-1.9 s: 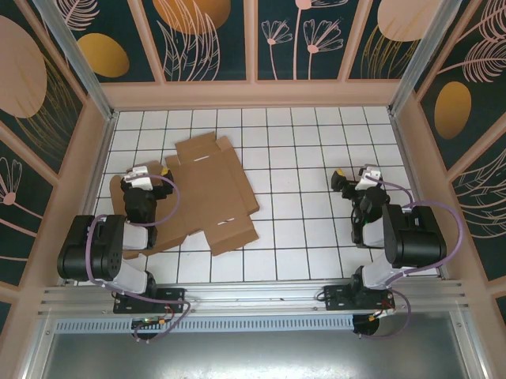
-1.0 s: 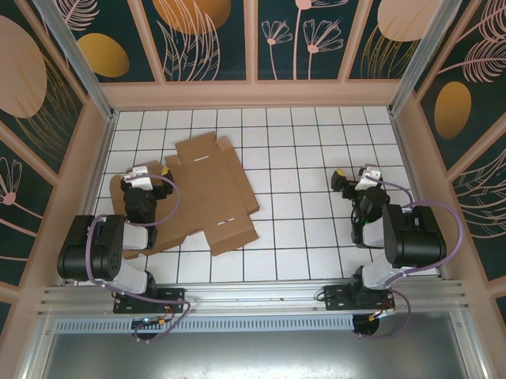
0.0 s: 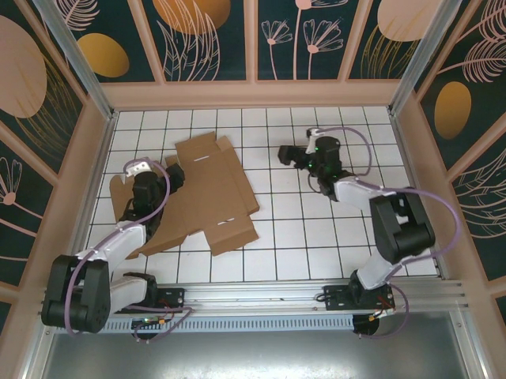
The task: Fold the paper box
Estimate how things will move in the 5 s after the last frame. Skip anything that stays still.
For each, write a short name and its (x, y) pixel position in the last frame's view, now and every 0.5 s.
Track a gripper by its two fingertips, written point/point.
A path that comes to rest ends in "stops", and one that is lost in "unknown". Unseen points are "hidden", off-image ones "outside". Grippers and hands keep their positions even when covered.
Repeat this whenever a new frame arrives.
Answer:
brown cardboard box blank: (188, 197) (189, 196) (189, 195) (213, 189) (247, 186) (252, 185) (250, 187) (250, 191) stops
robot's left gripper: (151, 179)/(174, 167) (160, 197)/(181, 183) (164, 197)/(183, 182) (158, 188)/(180, 176) (171, 179)/(192, 170) (189, 141)/(210, 136) (212, 138)/(232, 139) (229, 157)/(243, 161) (235, 168)/(245, 170) (235, 166)/(242, 167) (235, 166)/(241, 168)
robot's right gripper: (283, 148)/(304, 150) (247, 170)/(258, 174) (238, 177)/(243, 179) (260, 173)/(260, 173) (304, 174)/(304, 174) (306, 165)/(306, 165) (298, 169)/(298, 169) stops

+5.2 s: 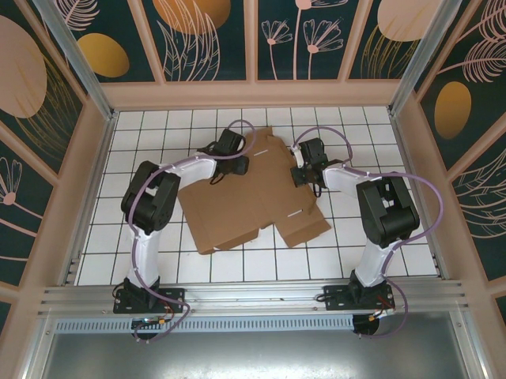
brown cardboard box blank: (249, 193) (244, 189) (239, 192) stops
robot's left gripper: (233, 163)/(243, 165) (253, 123)/(270, 121) (257, 132)/(271, 129) (258, 147)/(271, 146) (256, 131)/(274, 129) (258, 127)/(278, 126) (259, 138)/(274, 138) (263, 146)/(277, 144) (267, 145)/(273, 143) stops
robot's right gripper: (300, 172)/(300, 172) (295, 168)/(295, 168) (288, 172)/(288, 172) stops

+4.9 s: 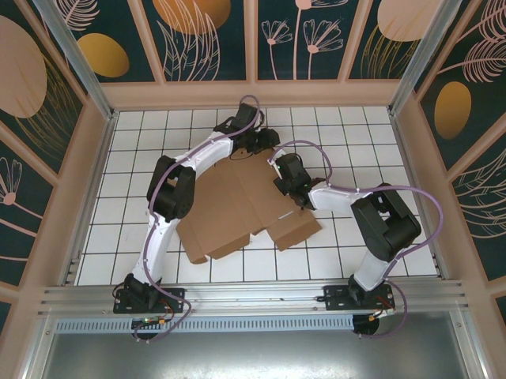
brown cardboard box blank: (240, 195) (241, 191) (246, 185) (249, 182) (250, 191) (250, 200) (251, 205) (251, 205) (252, 205) (255, 200) (260, 189)
robot's left gripper: (269, 146)/(277, 143) (264, 148)/(282, 141) (225, 120)/(247, 112) (216, 126)/(240, 123) (196, 118)/(219, 115) (204, 121)/(225, 118) (201, 125)/(223, 124) (203, 126)/(224, 125) (203, 127)/(225, 127) (205, 126)/(226, 126) (200, 123)/(222, 121)
robot's right gripper: (287, 172)/(287, 172) (287, 171)/(287, 171) (306, 162)/(306, 162) (303, 168)/(303, 168) (308, 158)/(308, 158) (298, 159)/(298, 159) (293, 173)/(300, 169) (295, 179)/(307, 174) (298, 185)/(305, 182) (302, 185)/(302, 184) (308, 166)/(308, 166)

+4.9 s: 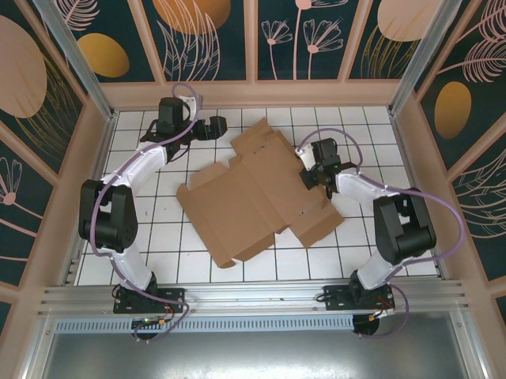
brown cardboard box blank: (258, 192) (266, 177) (262, 178) (261, 183) (261, 185) (259, 190) (257, 195) stops
robot's left gripper: (202, 124)/(224, 123) (195, 124)/(216, 119) (183, 127)/(206, 121) (179, 135)/(200, 127) (193, 146)/(208, 140) (204, 144)/(216, 139) (210, 158)/(222, 154) (212, 155)/(224, 158) (216, 154)/(225, 160) (208, 147)/(219, 157) (201, 137)/(209, 145)
robot's right gripper: (308, 172)/(308, 172) (316, 149)/(316, 149) (300, 148)/(300, 148) (291, 152)/(291, 152) (289, 154)/(289, 154) stops

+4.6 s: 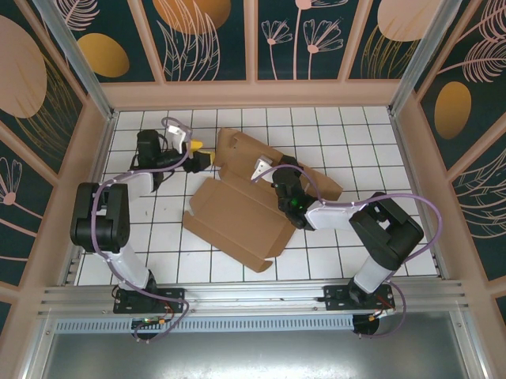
brown cardboard box blank: (255, 197) (255, 198) (255, 199) (254, 199) (253, 202) (251, 204) (250, 205) (257, 207) (258, 209) (261, 202) (264, 192)
robot's left gripper: (202, 145)/(214, 154) (203, 141)/(210, 147) (214, 148)/(220, 155) (222, 155)/(226, 162) (226, 155)/(226, 162) (225, 167)/(224, 173) (221, 166)/(224, 173) (218, 158)/(224, 169) (206, 145)/(217, 156) (191, 147)/(205, 146) (203, 174)/(212, 174)
robot's right gripper: (286, 156)/(286, 156) (286, 156)/(286, 156) (285, 156)/(285, 156) (285, 156)/(285, 156) (285, 160)/(285, 160) (284, 162)/(285, 162) (289, 163)/(289, 163) (292, 167)/(293, 167) (295, 172)/(295, 171) (301, 159)/(301, 159) (303, 156)/(303, 156)

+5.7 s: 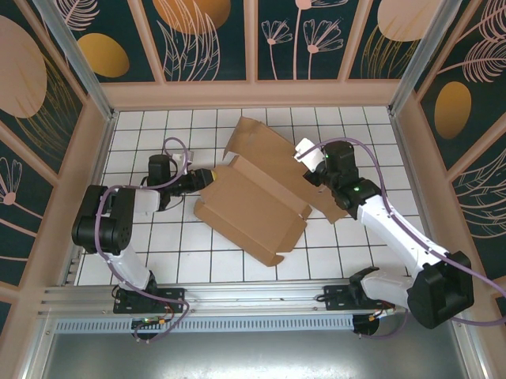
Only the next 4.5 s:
brown cardboard box blank: (270, 187) (266, 185) (266, 199) (267, 208) (270, 203) (270, 199) (270, 199) (269, 201) (267, 203) (267, 204)
robot's left gripper: (210, 178)/(216, 176) (193, 139)/(212, 141) (190, 131)/(210, 133) (197, 147)/(214, 146) (198, 150)/(215, 148) (208, 148)/(221, 151) (224, 145)/(232, 154) (228, 149)/(233, 160) (228, 154)/(233, 164) (229, 156)/(232, 165)
robot's right gripper: (308, 156)/(308, 156) (308, 157)/(308, 156) (304, 163)/(304, 163) (301, 167)/(301, 167) (299, 160)/(299, 160) (299, 159)/(299, 159) (299, 159)/(299, 159) (299, 159)/(299, 159) (293, 164)/(293, 163) (293, 164)/(293, 164)

